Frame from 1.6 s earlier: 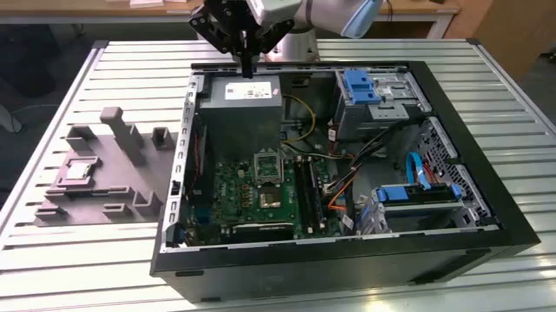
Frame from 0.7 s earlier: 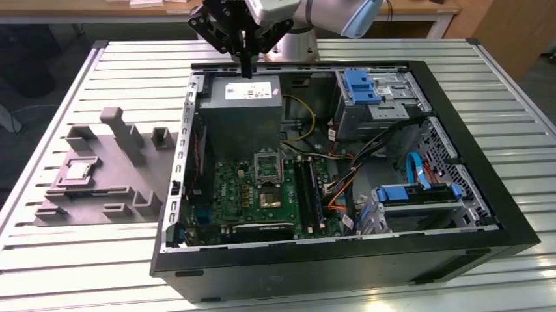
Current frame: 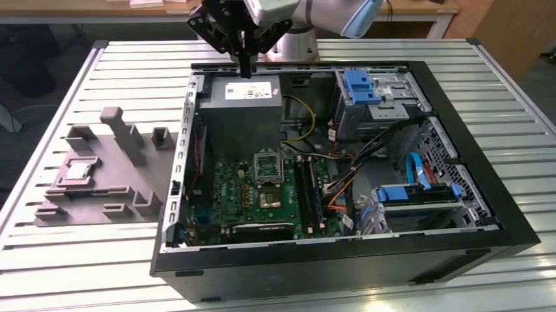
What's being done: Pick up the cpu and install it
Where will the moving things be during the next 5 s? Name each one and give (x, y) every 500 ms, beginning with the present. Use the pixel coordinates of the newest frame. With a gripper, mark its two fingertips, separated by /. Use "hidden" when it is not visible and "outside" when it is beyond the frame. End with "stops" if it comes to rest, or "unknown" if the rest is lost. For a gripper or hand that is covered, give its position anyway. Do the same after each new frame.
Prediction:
gripper: (248, 78)/(248, 78) (248, 78)/(247, 78) (246, 78)/(246, 78) (243, 78)/(242, 78) (241, 78)/(240, 78) (240, 78)/(239, 78) (238, 79)/(238, 79) stops

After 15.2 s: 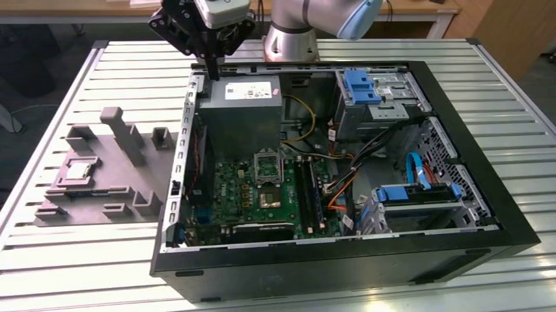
gripper: (217, 81)/(217, 81) (217, 81)/(216, 81) (215, 81)/(215, 81) (215, 81)/(214, 81) (214, 81)/(213, 81) (213, 81)/(212, 81) (211, 81)/(210, 81) (209, 81)/(209, 81) stops

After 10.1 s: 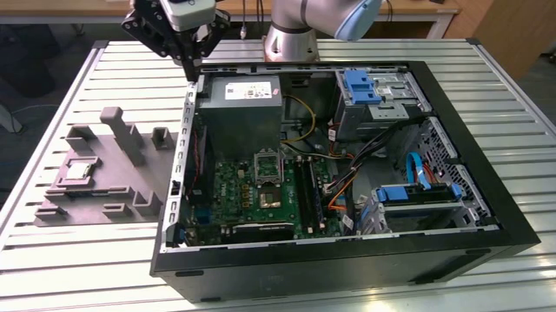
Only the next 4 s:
gripper: (196, 83)/(195, 83) (195, 83)/(194, 83) (194, 83)/(193, 83) (192, 83)/(192, 83) (191, 84)/(191, 84) (191, 84)/(190, 84) (189, 84)/(189, 84) (187, 84)/(187, 84) (185, 84)/(184, 84)

